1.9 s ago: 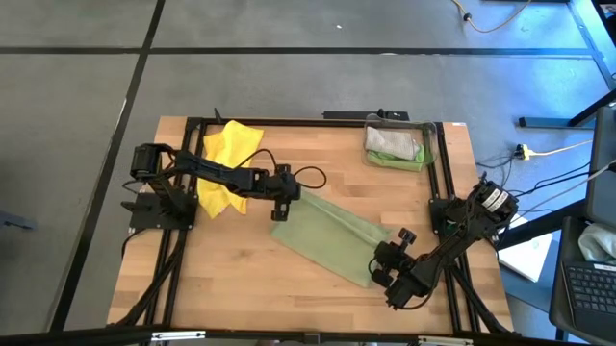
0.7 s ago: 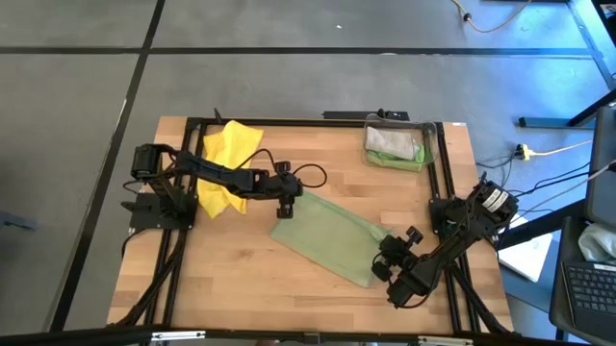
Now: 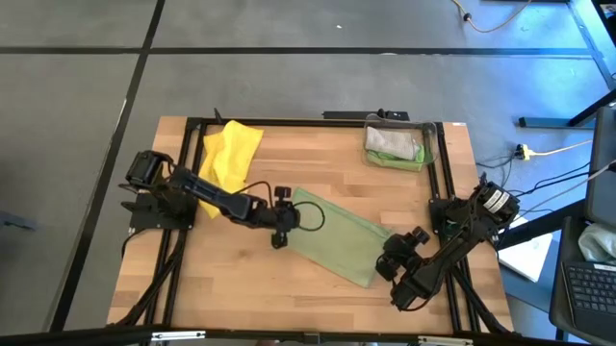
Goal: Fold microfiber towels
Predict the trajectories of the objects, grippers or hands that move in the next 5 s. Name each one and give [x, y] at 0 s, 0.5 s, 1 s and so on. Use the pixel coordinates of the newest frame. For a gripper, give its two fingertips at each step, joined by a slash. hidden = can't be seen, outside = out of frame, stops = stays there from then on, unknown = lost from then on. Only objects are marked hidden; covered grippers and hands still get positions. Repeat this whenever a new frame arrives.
light green microfiber towel: [331, 237] [331, 237] [331, 237] [332, 237] [335, 241] [337, 246] [338, 250] stops
robot's left gripper: [298, 210]/[298, 217] [299, 226]/[298, 233] [294, 241]/[294, 247] [293, 242]/[292, 249] [307, 237]/[306, 244] [305, 261]/[301, 267] [320, 282]/[316, 289] [341, 306]/[337, 313] [339, 284]/[336, 290] stops
robot's right gripper: [387, 245]/[397, 235] [377, 256]/[384, 246] [360, 305]/[359, 291] [358, 297]/[358, 280] [360, 307]/[360, 293] [354, 320]/[354, 307] [350, 317]/[351, 305] [349, 317]/[350, 305] [350, 320]/[351, 309] [353, 315]/[354, 304] [357, 312]/[357, 301]

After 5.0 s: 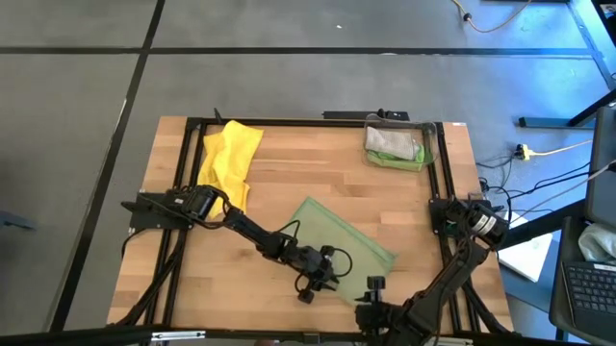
light green microfiber towel: [338, 251] [338, 252] [338, 252] [338, 252] [339, 253] [339, 254] [338, 257] [335, 257] [329, 253] [317, 246] [312, 235]
robot's left gripper: [337, 284]/[334, 290] [336, 284]/[334, 291] [337, 284]/[334, 291] [337, 284]/[334, 291] [336, 285]/[334, 291] [336, 287]/[333, 293] [330, 286]/[326, 292] [321, 291]/[317, 297] [298, 260]/[295, 266] [273, 248]/[271, 255] [263, 255]/[263, 262]
robot's right gripper: [357, 312]/[357, 301] [361, 318]/[360, 308] [359, 316]/[359, 305] [361, 314]/[362, 304] [360, 307]/[361, 306] [359, 311]/[359, 310] [357, 313]/[357, 313] [355, 317]/[355, 317] [338, 290]/[338, 290] [313, 261]/[313, 260] [296, 239]/[296, 239]

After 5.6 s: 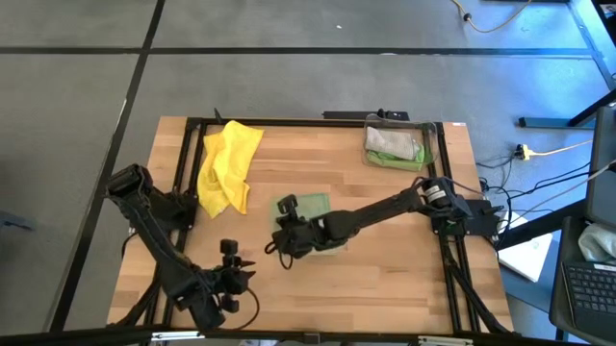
light green microfiber towel: [305, 223] [305, 217] [305, 211] stops
robot's left gripper: [255, 263]/[255, 271] [255, 262]/[255, 270] [256, 261]/[256, 268] [252, 251]/[254, 258] [280, 279]/[278, 287] [285, 241]/[282, 249] [279, 184]/[279, 191] [283, 186]/[283, 193] stops
robot's right gripper: [278, 219]/[277, 218] [280, 198]/[280, 198] [290, 185]/[290, 184] [302, 184]/[303, 174] [322, 237]/[323, 227] [337, 242]/[338, 236] [324, 225]/[327, 215] [324, 220]/[327, 211] [323, 225]/[325, 217] [323, 226]/[325, 219] [317, 232]/[319, 225]

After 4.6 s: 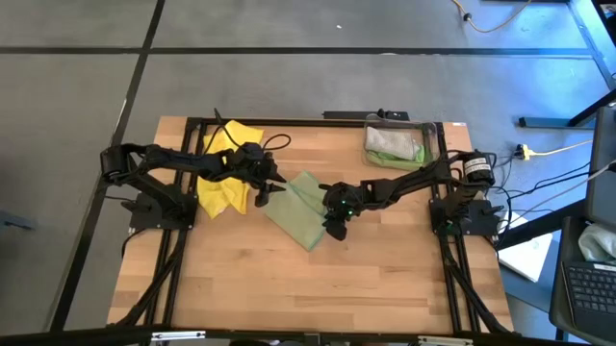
robot's right gripper: [323, 226]/[325, 219] [317, 232]/[319, 225] [316, 230]/[317, 224] [314, 228]/[316, 222] [315, 230]/[316, 227] [314, 228]/[314, 228] [313, 227]/[313, 227] [318, 211]/[318, 210] [321, 209]/[321, 208] stops

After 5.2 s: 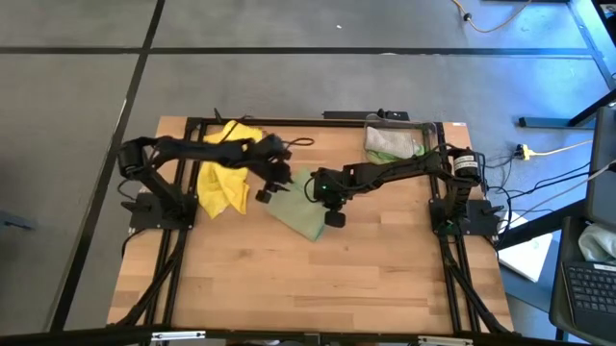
robot's left gripper: [292, 184]/[290, 191] [294, 172]/[292, 175] [296, 178]/[293, 183] [290, 179]/[287, 185] [288, 180]/[285, 185] [284, 184]/[283, 185] [279, 184]/[279, 184] [273, 179]/[273, 179] stops
robot's right gripper: [324, 206]/[324, 205] [325, 209]/[325, 208] [326, 214]/[326, 214] [323, 213]/[323, 213] [324, 210]/[324, 209] [324, 210]/[324, 209] [323, 208]/[323, 207] [321, 194]/[321, 194] [319, 198]/[318, 193] [318, 192]/[317, 184] [319, 189]/[318, 181]

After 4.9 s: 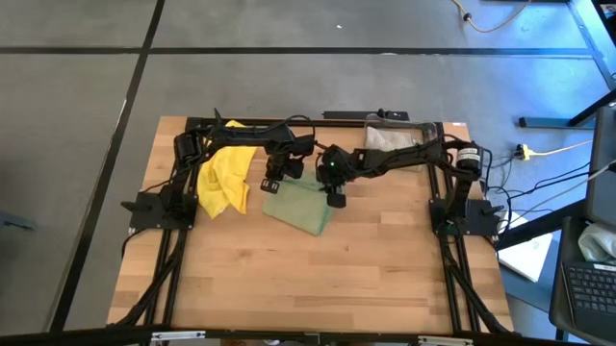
light green microfiber towel: [300, 200] [300, 200] [300, 200] [300, 199] [305, 202] [310, 205] stops
robot's left gripper: [274, 180]/[274, 180] [274, 180]/[274, 180] [274, 180]/[274, 180] [272, 177]/[272, 177] [276, 175]/[276, 175] [290, 170]/[290, 170] [308, 184]/[306, 186] [308, 180]/[303, 187] [302, 178]/[297, 186] stops
robot's right gripper: [320, 190]/[319, 182] [318, 193]/[318, 187] [317, 191]/[317, 190] [317, 188]/[317, 187] [328, 201]/[328, 201] [337, 207]/[337, 206] stops

